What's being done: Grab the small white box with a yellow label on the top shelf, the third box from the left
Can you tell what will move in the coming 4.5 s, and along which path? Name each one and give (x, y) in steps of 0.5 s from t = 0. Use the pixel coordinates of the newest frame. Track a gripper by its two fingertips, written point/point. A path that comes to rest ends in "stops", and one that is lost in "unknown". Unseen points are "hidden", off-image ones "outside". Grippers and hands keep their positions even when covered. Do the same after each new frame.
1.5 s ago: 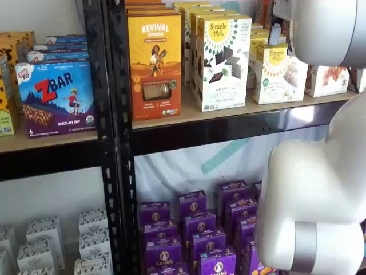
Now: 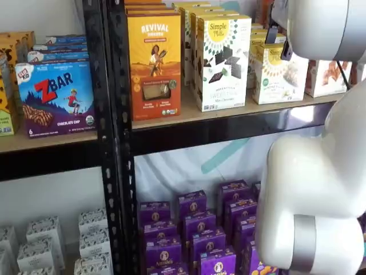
robot gripper: (269, 44)/(285, 60) (270, 46)/(286, 64) (271, 49)/(286, 68) (270, 52)/(284, 70) (270, 54)/(282, 72) (270, 56)/(280, 72) (271, 59)/(279, 71) (272, 60)/(279, 70) (273, 59)/(280, 69) (276, 59)/(283, 69)

